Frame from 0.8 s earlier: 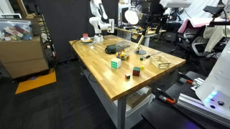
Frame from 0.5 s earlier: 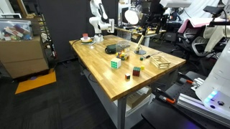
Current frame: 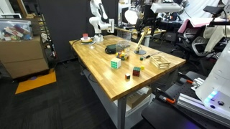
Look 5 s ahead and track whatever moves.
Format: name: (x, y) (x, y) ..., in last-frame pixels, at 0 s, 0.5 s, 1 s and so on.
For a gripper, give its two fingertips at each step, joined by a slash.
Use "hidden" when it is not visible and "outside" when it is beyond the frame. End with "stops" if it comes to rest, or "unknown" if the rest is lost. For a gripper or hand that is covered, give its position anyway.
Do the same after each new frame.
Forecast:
gripper: (151, 35)/(139, 36) (148, 36)/(136, 38) (137, 38)/(125, 38) (128, 41)/(116, 41) (128, 41)/(116, 41) (125, 49)/(115, 47) (123, 51)/(114, 49) (123, 52)/(114, 50) (121, 59)/(112, 57) (118, 60)/(110, 58) (119, 59)/(110, 58)

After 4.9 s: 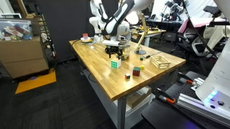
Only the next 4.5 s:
white puzzle cube with green stickers: (116, 63) (116, 63) (117, 63) (122, 60) (128, 58) (131, 56) (134, 56) (133, 56) (134, 59) (134, 61)
gripper: (119, 59)/(111, 58) (121, 61)/(112, 60) (120, 63)/(113, 62) (118, 59)/(111, 58) (129, 58)/(123, 56) (137, 57)/(130, 55) (137, 57)/(131, 54) (135, 57)/(130, 54) (135, 59)/(131, 56) (136, 60)/(131, 56)

